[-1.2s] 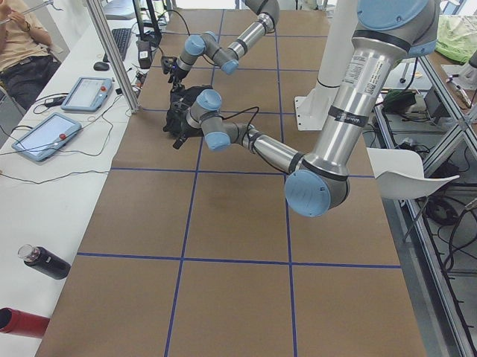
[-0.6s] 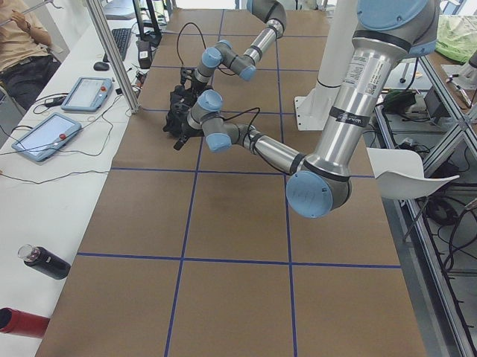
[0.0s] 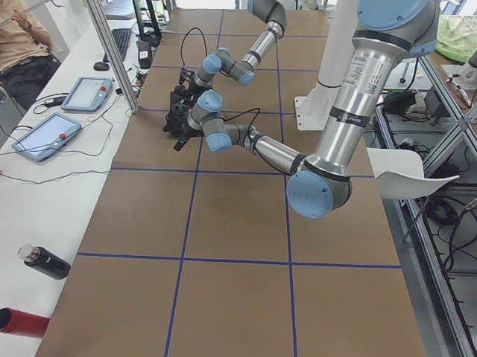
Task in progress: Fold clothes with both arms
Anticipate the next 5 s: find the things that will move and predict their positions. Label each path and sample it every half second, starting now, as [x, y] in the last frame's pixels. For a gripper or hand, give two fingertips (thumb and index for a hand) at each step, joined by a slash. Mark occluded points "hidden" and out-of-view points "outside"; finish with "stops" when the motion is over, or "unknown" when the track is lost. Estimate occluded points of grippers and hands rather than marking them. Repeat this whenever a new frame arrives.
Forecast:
thin rod with green handle: [19, 16] [22, 18] [25, 20] [24, 25] [23, 28] [28, 27] [36, 32] [40, 35] [43, 32] stops
hand on the left: outside outside [20, 28]/[25, 31] [21, 30]/[26, 34] [23, 31]/[27, 34] [27, 33]/[31, 37] [36, 55]/[40, 59] [44, 70]/[48, 72] [47, 58]/[51, 62] [48, 59]/[52, 63] [48, 63]/[53, 67]
hand on the right: [15, 17]/[13, 14] [25, 13]/[26, 9] [36, 9]/[38, 5] [35, 6]/[37, 2] [31, 9]/[31, 4] [34, 16]/[35, 11] [37, 23]/[36, 19] [37, 27]/[36, 24] [39, 26]/[39, 21] [42, 29]/[41, 24] [41, 31]/[40, 26]
robot's left gripper: [176, 149]/[186, 135] [176, 149]/[186, 135] [179, 149]/[189, 135] [183, 158]/[194, 144] [178, 178]/[193, 165] [184, 236]/[200, 217] [208, 258]/[218, 234] [220, 259]/[230, 234] [219, 257]/[230, 232] [217, 256]/[227, 230] [212, 253]/[223, 227]
robot's right gripper: [186, 102]/[186, 99] [171, 89]/[171, 89] [165, 84]/[165, 84] [185, 81]/[187, 77] [209, 60]/[209, 51] [230, 33]/[227, 25] [245, 21]/[243, 14] [254, 14]/[252, 9] [254, 8]/[253, 2] [254, 2]/outside [253, 1]/outside

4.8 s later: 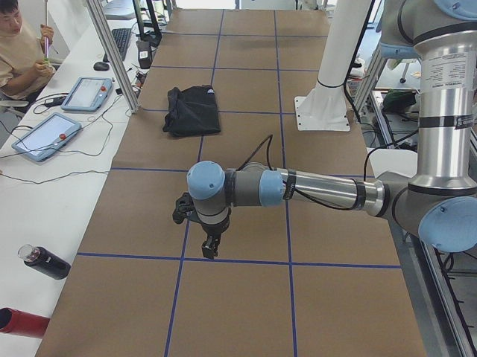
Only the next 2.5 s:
thin rod with green handle: [46, 34] [40, 34] [35, 34] stops
hand on the left: [48, 63]/[52, 67] [50, 63]/[55, 66] [52, 63]/[58, 65] stops
hand on the right: [44, 32]/[43, 27] [36, 28]/[32, 23] [28, 25]/[22, 19] [27, 25]/[20, 19] stops

